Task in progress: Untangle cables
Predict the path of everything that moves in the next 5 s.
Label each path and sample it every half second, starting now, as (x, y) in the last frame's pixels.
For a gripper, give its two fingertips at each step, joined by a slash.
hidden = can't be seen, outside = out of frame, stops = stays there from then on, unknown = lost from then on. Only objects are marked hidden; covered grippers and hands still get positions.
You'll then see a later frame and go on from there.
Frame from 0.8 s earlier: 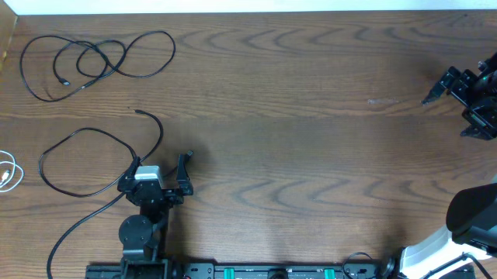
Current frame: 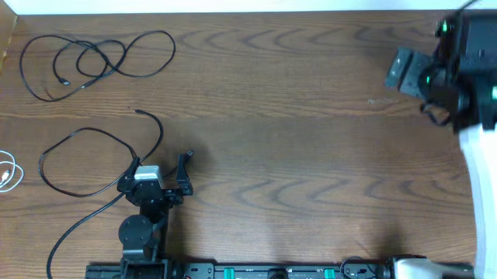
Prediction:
robot's right gripper: (392, 70)/(439, 84) (381, 119)/(427, 121) (384, 147)/(432, 148) (382, 149)/(429, 148) (374, 151)/(420, 147) (368, 155)/(412, 152) stops

